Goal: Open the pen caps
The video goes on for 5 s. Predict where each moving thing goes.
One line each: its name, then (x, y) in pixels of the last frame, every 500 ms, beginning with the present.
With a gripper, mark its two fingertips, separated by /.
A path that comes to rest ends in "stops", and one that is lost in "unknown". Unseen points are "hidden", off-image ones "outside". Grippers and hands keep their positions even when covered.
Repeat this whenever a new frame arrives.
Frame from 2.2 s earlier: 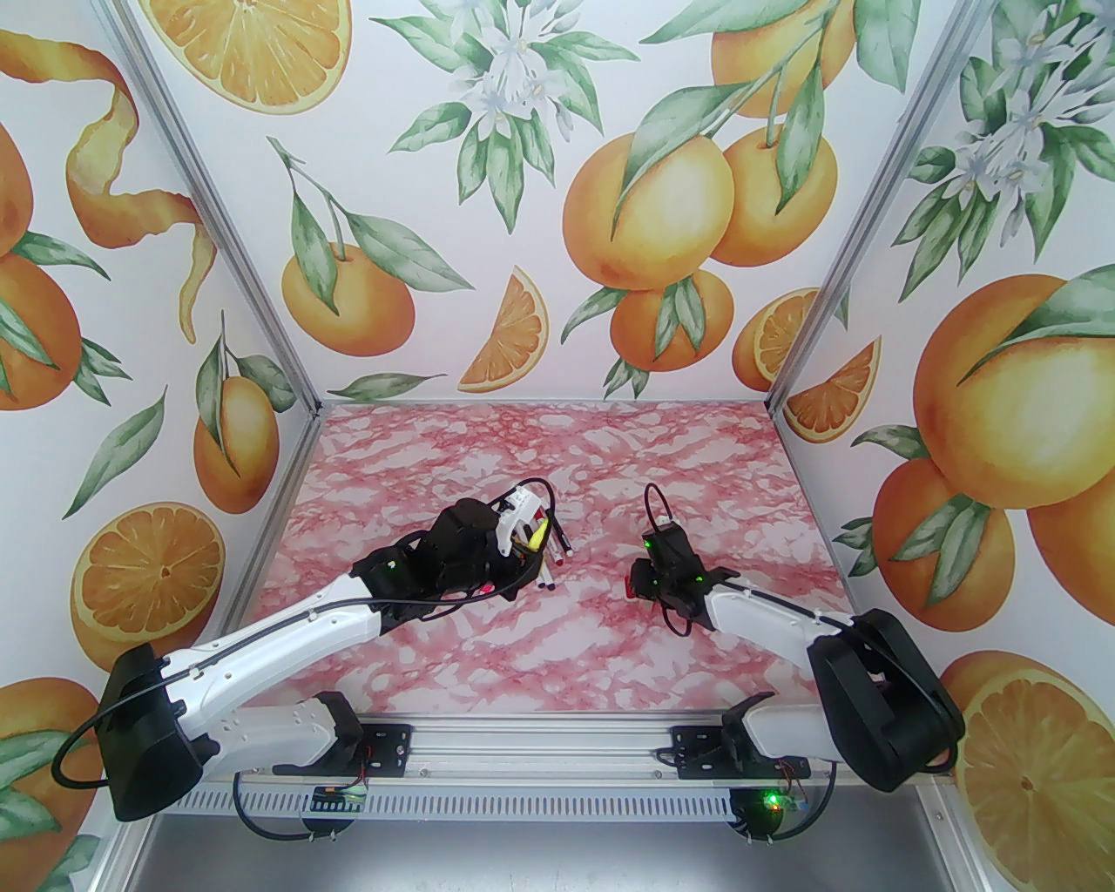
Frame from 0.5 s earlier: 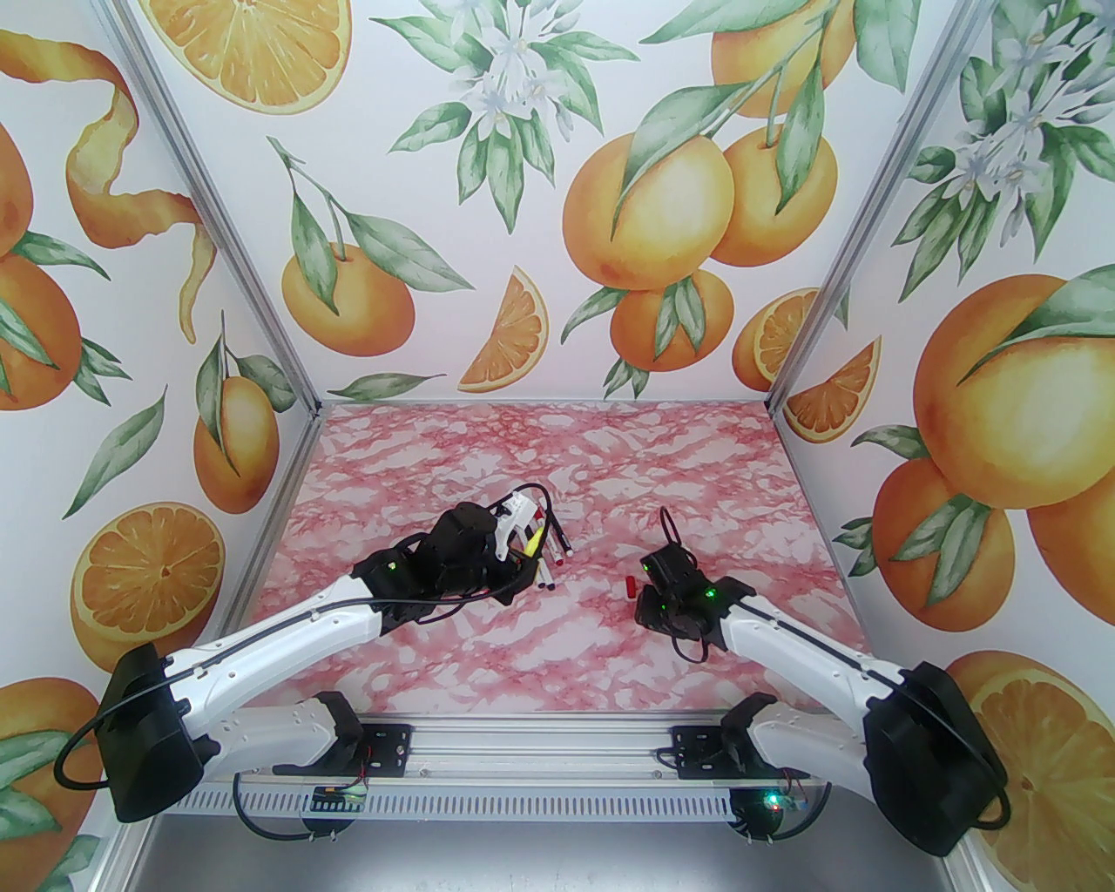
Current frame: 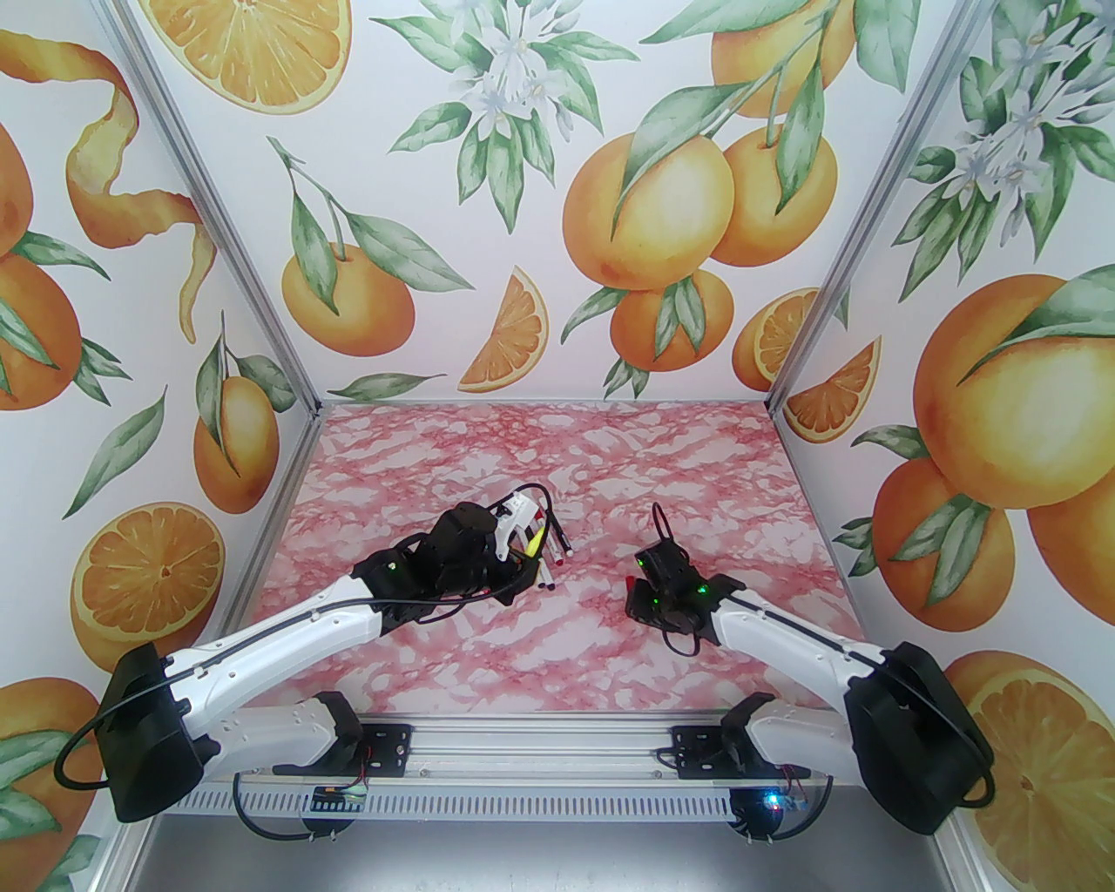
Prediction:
yellow highlighter: (526, 552) (526, 552) (526, 552) (527, 553) (529, 554) (519, 555) (491, 559) (470, 563) (461, 568) stops
left gripper: (531, 561)/(521, 557) (531, 561)/(521, 557) (531, 561)/(521, 557) (532, 561)/(522, 558) (534, 562)/(523, 559) (524, 563)/(514, 560) (497, 564)/(487, 560) (477, 566)/(466, 563) (470, 569)/(457, 567) (473, 570)/(456, 566) (482, 566)/(465, 563)
right gripper: (631, 603)/(641, 606) (634, 598)/(644, 601) (636, 594)/(647, 596) (636, 590)/(648, 591) (633, 585)/(648, 587) (628, 578)/(643, 583) (621, 569)/(630, 580) (615, 568)/(621, 583) (613, 575)/(618, 591) stops

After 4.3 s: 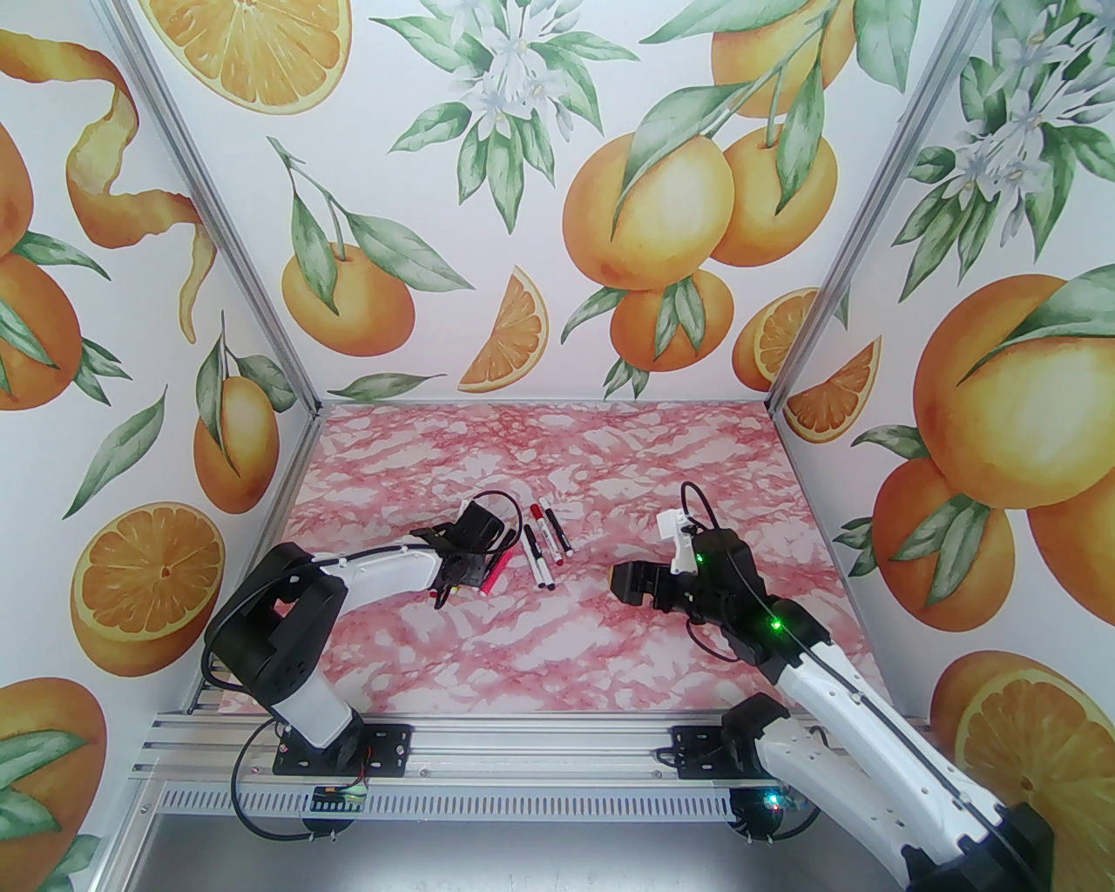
black marker: (490, 563) (490, 563) (490, 563) (490, 563) (490, 563) (488, 561) (505, 551) (547, 553) (579, 565) (585, 570) (586, 571)
black pen cap: (500, 542) hidden hidden hidden hidden hidden (526, 521) (563, 526) (595, 538) (600, 544) (602, 545)
left gripper: (469, 571)/(453, 568) (479, 568)/(462, 564) (489, 564)/(470, 560) (497, 561)/(477, 557) (497, 561)/(479, 556) (493, 559)/(483, 556) (512, 548)/(501, 545) (553, 551)/(544, 546) (584, 562)/(575, 557) (590, 567)/(581, 561) (591, 567)/(583, 562)
right gripper: (613, 575)/(618, 591) (613, 576)/(618, 592) (612, 577)/(617, 593) (611, 578)/(617, 594) (611, 578)/(617, 594) (611, 580)/(617, 596) (616, 562)/(624, 580) (610, 536)/(620, 556) (601, 522)/(612, 542) stops

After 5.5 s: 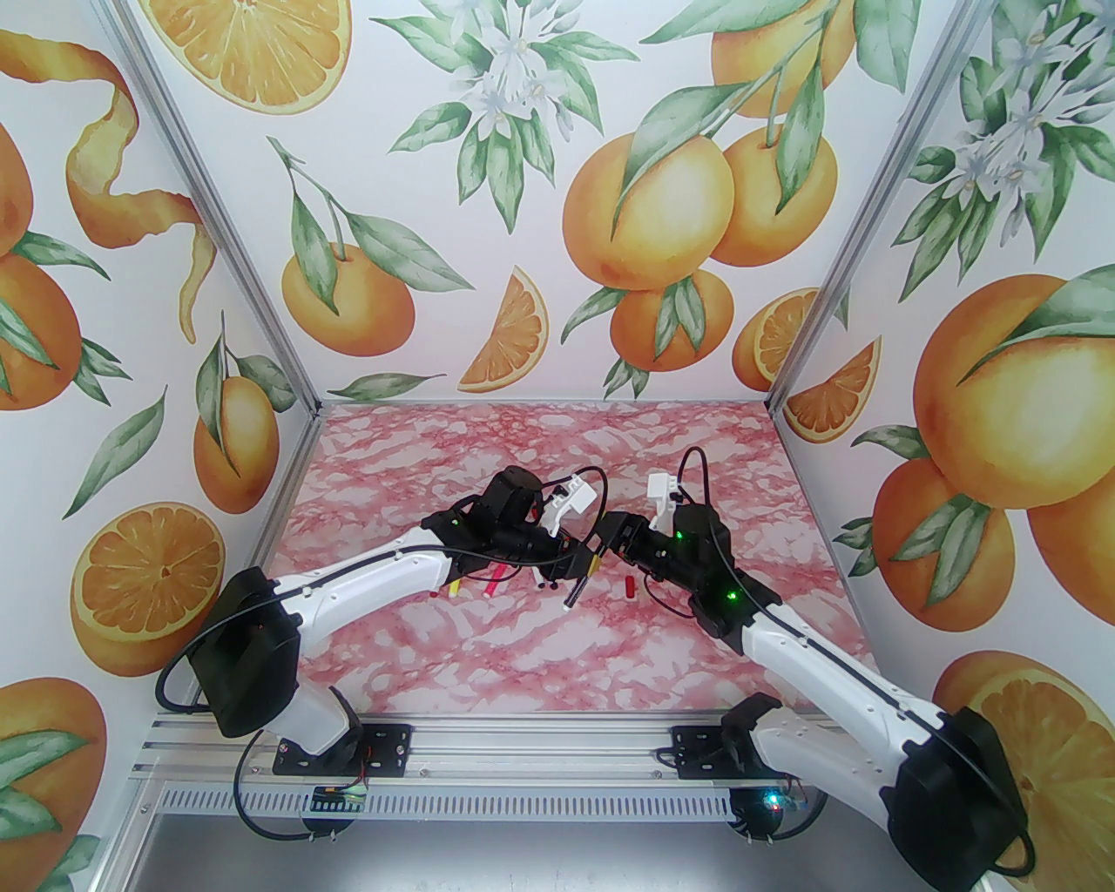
black marker: (587, 571) (589, 569) (589, 571) (589, 574) (589, 576) (588, 575) (588, 572) (587, 570) (580, 592) (546, 575) (515, 569)
black pen cap: (603, 545) (606, 542) (607, 545) (608, 548) (608, 551) (608, 549) (609, 545) (611, 542) (648, 516) hidden hidden
left gripper: (592, 568)/(584, 563) (600, 567)/(585, 555) (603, 571)/(585, 555) (605, 574)/(585, 557) (602, 575)/(588, 563) (600, 573)/(590, 565) (597, 570)/(588, 563) (596, 568)/(587, 561) (591, 590)/(582, 583) (555, 572)/(544, 566) (522, 564)/(512, 560)
right gripper: (599, 528)/(606, 537) (604, 526)/(611, 535) (606, 528)/(613, 537) (606, 531)/(613, 539) (606, 533)/(613, 542) (606, 533)/(613, 542) (606, 530)/(613, 539) (607, 528)/(614, 537) (641, 502)/(648, 511) (644, 539)/(652, 545) (649, 572)/(657, 576)

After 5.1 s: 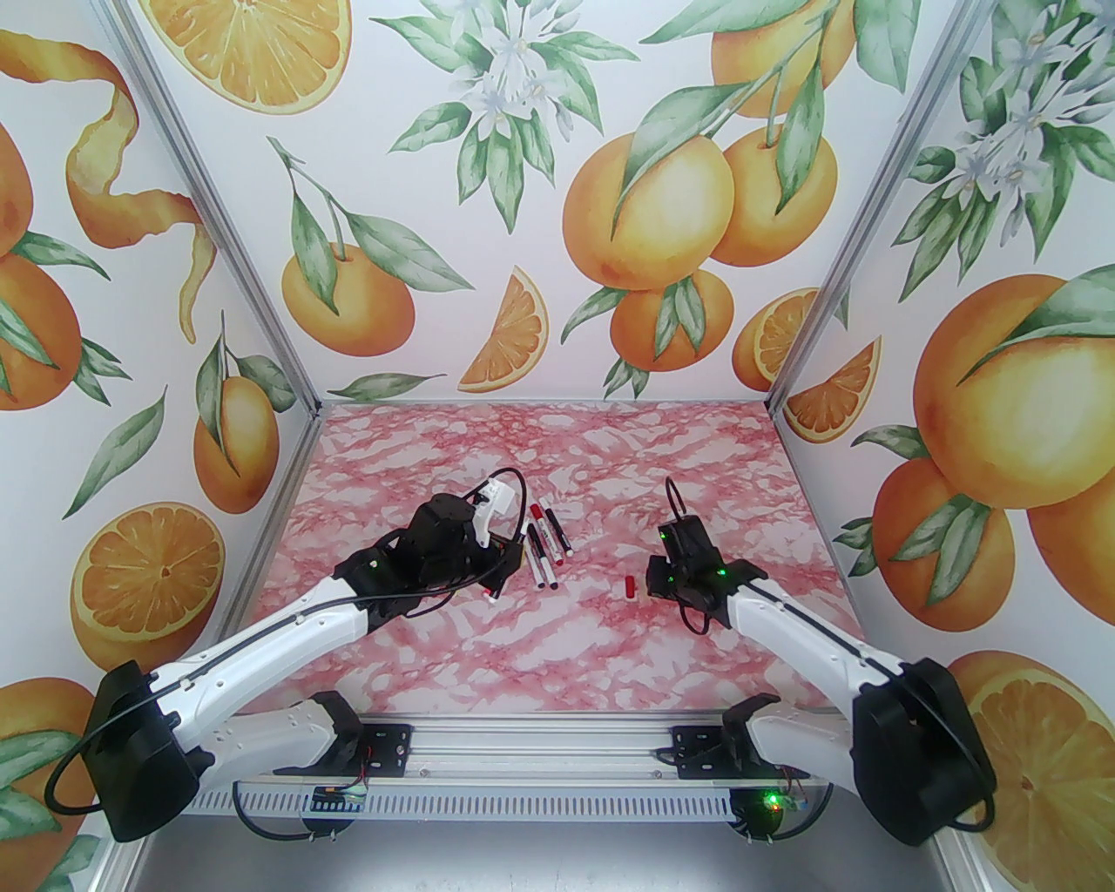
black marker: (509, 568) (507, 568) (507, 569) (505, 571) (490, 573) (481, 565) (478, 563) (475, 566) stops
left gripper: (516, 563)/(505, 559) (514, 563)/(504, 559) (514, 564)/(504, 560) (512, 566)/(502, 563) (497, 568)/(486, 564) (488, 561)/(477, 559) (485, 561)/(474, 559) (483, 564)/(470, 562) (494, 563)/(478, 560) (509, 561)/(489, 556) (513, 566)/(492, 559)
right gripper: (650, 578)/(659, 582) (646, 585)/(657, 587) (646, 585)/(658, 587) (641, 580)/(659, 582) (625, 556)/(634, 570) (610, 573)/(615, 589) stops

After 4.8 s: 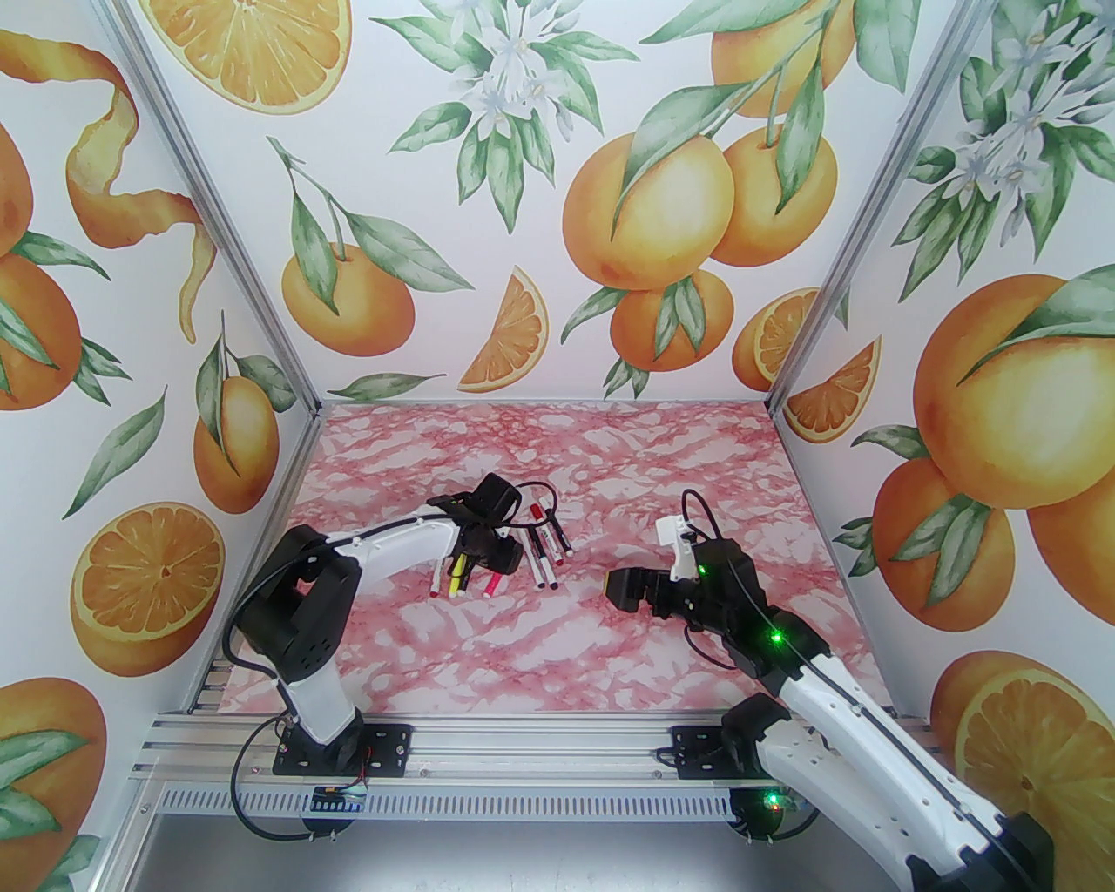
pink highlighter: (498, 571) (498, 571) (498, 571) (498, 571) (499, 571) (516, 573) (551, 578) (567, 584) (572, 588) stops
left gripper: (514, 564)/(493, 557) (511, 568)/(491, 561) (508, 570)/(491, 564) (506, 571)/(494, 566) (507, 567)/(497, 562) (524, 565)/(515, 560) (558, 571)/(549, 565) (574, 577)/(566, 571) (579, 581)/(570, 574) stops
right gripper: (608, 580)/(613, 596) (608, 581)/(613, 597) (608, 582)/(613, 598) (606, 583)/(612, 599) (598, 574)/(605, 590) (585, 554)/(593, 572) (573, 537)/(583, 556) (573, 536)/(583, 554) (577, 540)/(587, 553) stops

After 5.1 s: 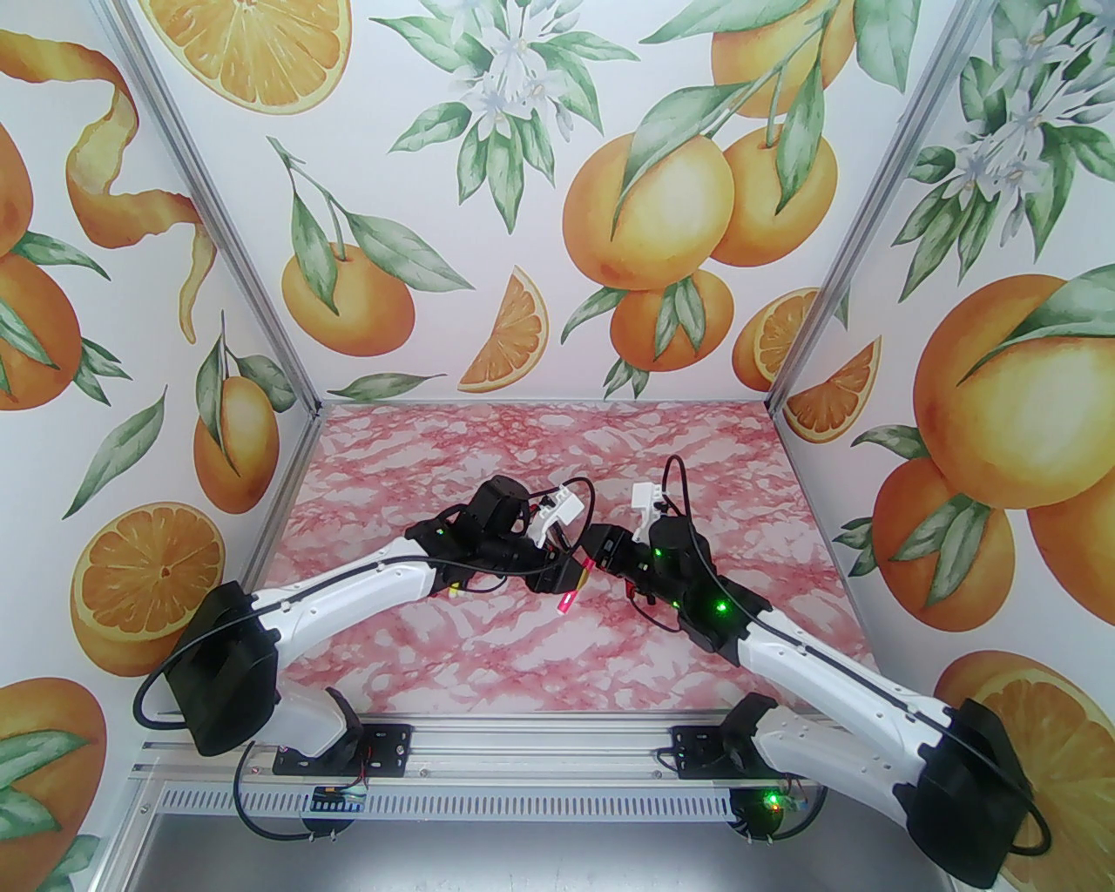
pink highlighter: (578, 584) (577, 578) (583, 584) (586, 585) (591, 583) (599, 577) (603, 572) (603, 570) (600, 563) stops
left gripper: (585, 582)/(571, 566) (592, 587)/(575, 571) (593, 586)/(581, 576) (595, 588)/(584, 580) (599, 586)/(589, 578) (607, 581)/(597, 573) (611, 577)/(601, 568) (610, 574)/(600, 565) (607, 568)/(597, 559) stops
right gripper: (587, 542)/(596, 549) (587, 538)/(596, 545) (594, 544)/(602, 551) (600, 547)/(609, 554) (606, 544)/(615, 551) (613, 540)/(622, 547) (617, 535)/(625, 542) (617, 529)/(625, 536) (614, 522)/(623, 531) stops

